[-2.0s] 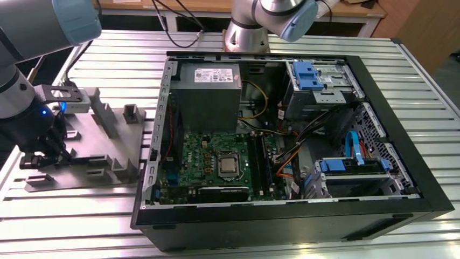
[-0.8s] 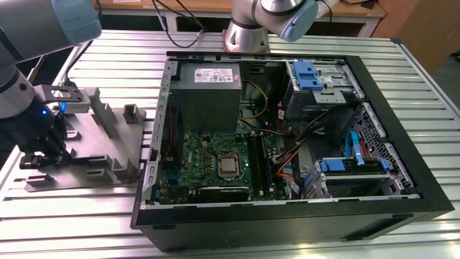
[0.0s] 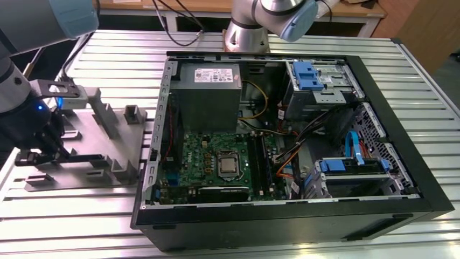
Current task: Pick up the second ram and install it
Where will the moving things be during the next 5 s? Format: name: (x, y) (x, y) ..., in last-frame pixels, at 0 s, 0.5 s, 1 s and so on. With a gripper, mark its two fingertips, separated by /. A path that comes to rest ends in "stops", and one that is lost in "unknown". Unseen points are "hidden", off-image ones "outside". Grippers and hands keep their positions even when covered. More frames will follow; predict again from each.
RAM stick: (68, 159) (67, 159) (67, 159) (66, 158) (63, 154) (58, 148) (53, 142) (48, 135) (41, 128) (34, 120) (26, 111)
gripper: (67, 160)/(66, 161) (66, 160)/(66, 160) (66, 160)/(66, 160) (65, 159)/(65, 159) (62, 155)/(61, 156) (56, 150)/(56, 151) (50, 144)/(50, 145) (43, 137)/(43, 138) (36, 130)/(35, 131) (27, 122)/(27, 122) (19, 114)/(19, 115)

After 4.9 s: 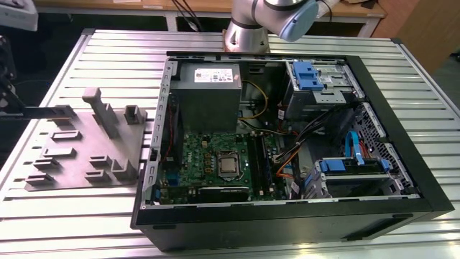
RAM stick: (28, 113) (19, 103) (15, 97) (18, 97) (25, 97) (38, 97) (52, 98) (65, 98) (79, 98) (96, 98) (111, 98)
gripper: (21, 115)/(20, 116) (12, 108)/(12, 108) (5, 100)/(4, 101) (7, 100)/(6, 101) (16, 100)/(15, 101) (29, 100)/(28, 100) (44, 100)/(43, 101) (60, 100)/(59, 101) (75, 100)/(74, 101) (90, 100)/(90, 101) (106, 100)/(106, 101)

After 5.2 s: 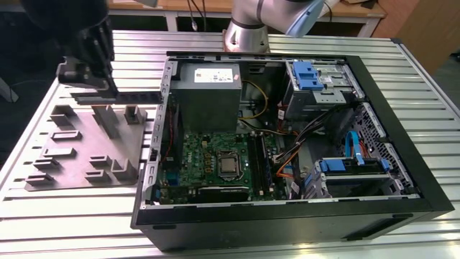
RAM stick: (117, 98) (133, 98) (148, 98) (162, 98) (177, 99) (191, 99) (206, 99) (219, 99) (226, 99) (229, 101) (229, 105)
gripper: (112, 100)/(112, 101) (127, 100)/(127, 101) (142, 100)/(142, 101) (157, 100)/(157, 101) (172, 100)/(172, 101) (187, 100)/(187, 101) (201, 101)/(201, 101) (216, 101)/(216, 101) (224, 101)/(224, 102) (224, 103)/(224, 103) (224, 106)/(224, 107)

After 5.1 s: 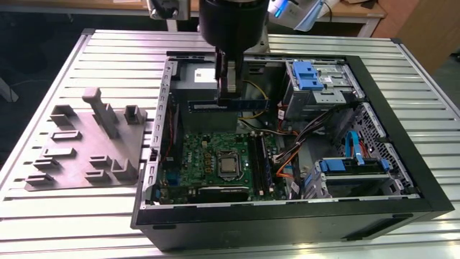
RAM stick: (229, 106) (229, 110) (228, 114) (228, 117) (228, 120) (228, 121) (228, 124) (228, 126) (228, 128) (228, 131) (228, 133)
gripper: (224, 107)/(224, 108) (224, 111)/(224, 111) (224, 114)/(224, 115) (224, 118)/(224, 118) (224, 121)/(224, 122) (224, 123)/(224, 124) (224, 125)/(224, 125) (224, 127)/(224, 128) (224, 129)/(224, 130) (224, 132)/(224, 132) (223, 133)/(223, 134)

